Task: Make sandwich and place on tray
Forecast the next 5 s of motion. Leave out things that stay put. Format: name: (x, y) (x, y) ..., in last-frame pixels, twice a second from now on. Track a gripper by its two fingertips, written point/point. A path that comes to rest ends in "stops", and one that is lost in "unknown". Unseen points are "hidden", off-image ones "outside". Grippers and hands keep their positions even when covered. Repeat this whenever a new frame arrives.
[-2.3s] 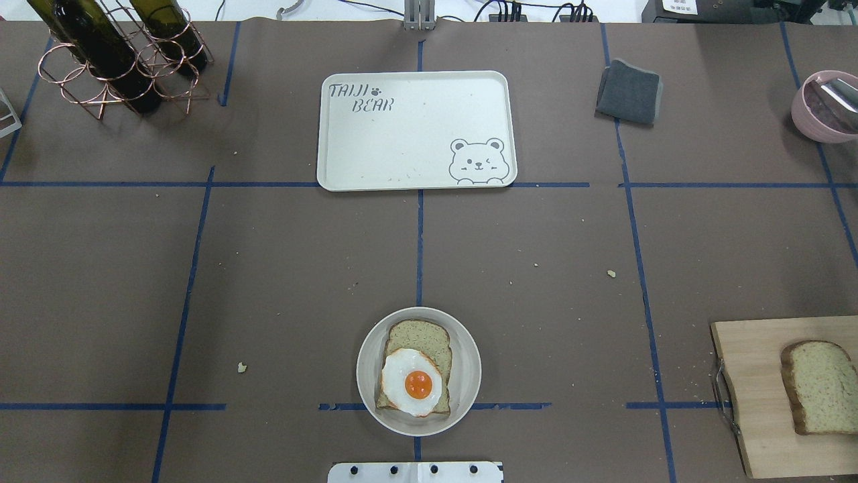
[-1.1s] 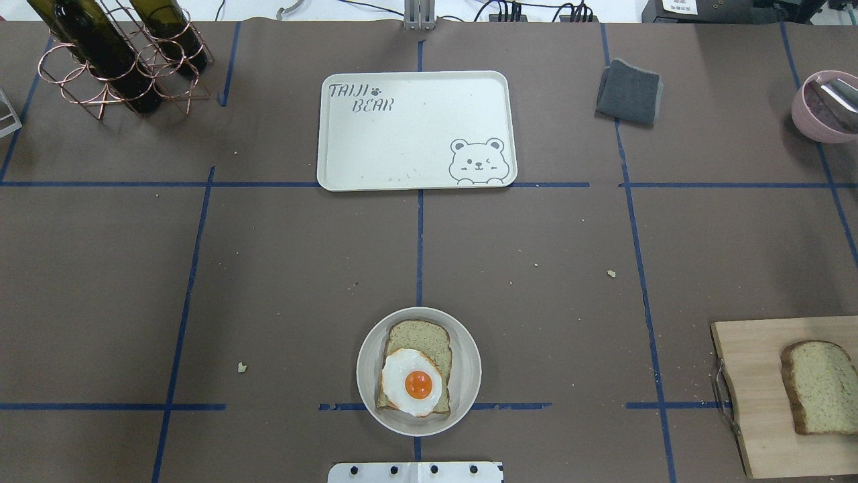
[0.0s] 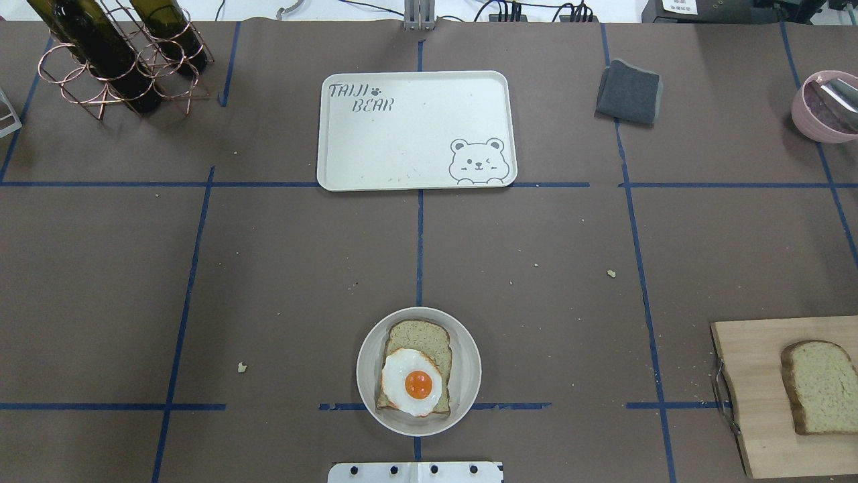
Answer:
plain bread slice: (822, 388) (822, 388) (822, 388) (822, 388) (823, 388) (810, 390) (747, 374) (655, 348) (469, 348) (408, 366) (404, 366)
robot's right gripper: outside outside (839, 374)/outside (835, 384)/outside (844, 384)/(854, 382) (839, 385)/(843, 384) (782, 366)/(784, 366) (638, 334)/(640, 334) (476, 346)/(479, 347) (433, 363)/(436, 363) (430, 356)/(446, 358)

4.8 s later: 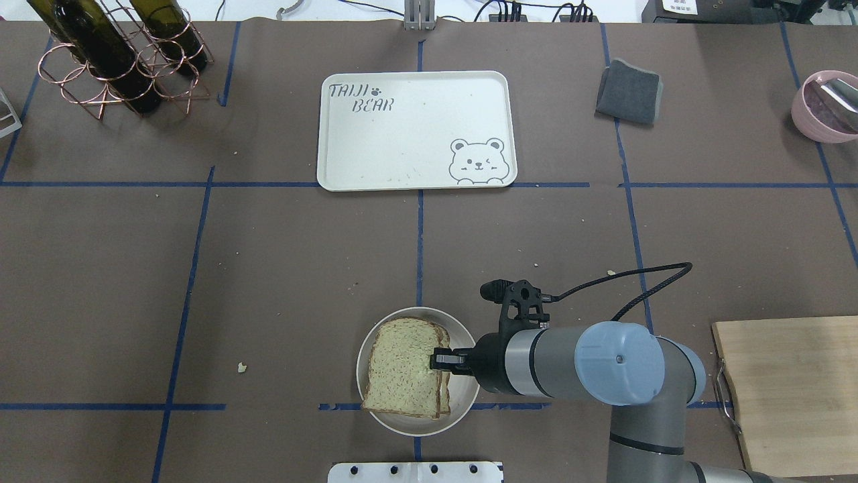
robot's left gripper: outside outside outside outside outside (39, 163)/(78, 186) (160, 250)/(204, 259) (266, 321)/(310, 319) (321, 354)/(353, 350) (339, 360)/(367, 358) (351, 370)/(373, 368)
robot's right gripper: (433, 362)/(437, 363) (436, 330)/(477, 338) (512, 252)/(565, 262) (659, 196)/(713, 195) (854, 215)/outside outside outside stops

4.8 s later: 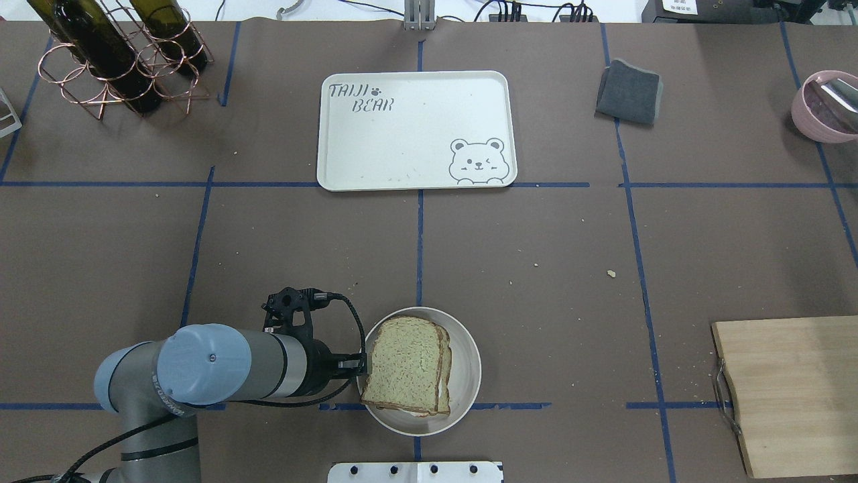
plain bread slice: (404, 365) (404, 365) (410, 359) (417, 256) (420, 147) (418, 111) stops
round white plate: (418, 370) (418, 370) (428, 366) (432, 264) (430, 156) (425, 119) stops
egg-topped bread slice: (416, 368) (416, 368) (424, 363) (428, 265) (426, 158) (421, 123) stops
fried egg: (412, 382) (412, 382) (420, 378) (424, 278) (425, 169) (421, 132) stops
robot's left gripper: (347, 367)/(371, 366) (361, 370)/(368, 369) (369, 363)/(370, 363) (374, 269)/(376, 268) (374, 146)/(376, 146) (374, 117)/(376, 117) (351, 104)/(374, 103) (256, 91)/(301, 95) (53, 98)/(102, 122) outside outside

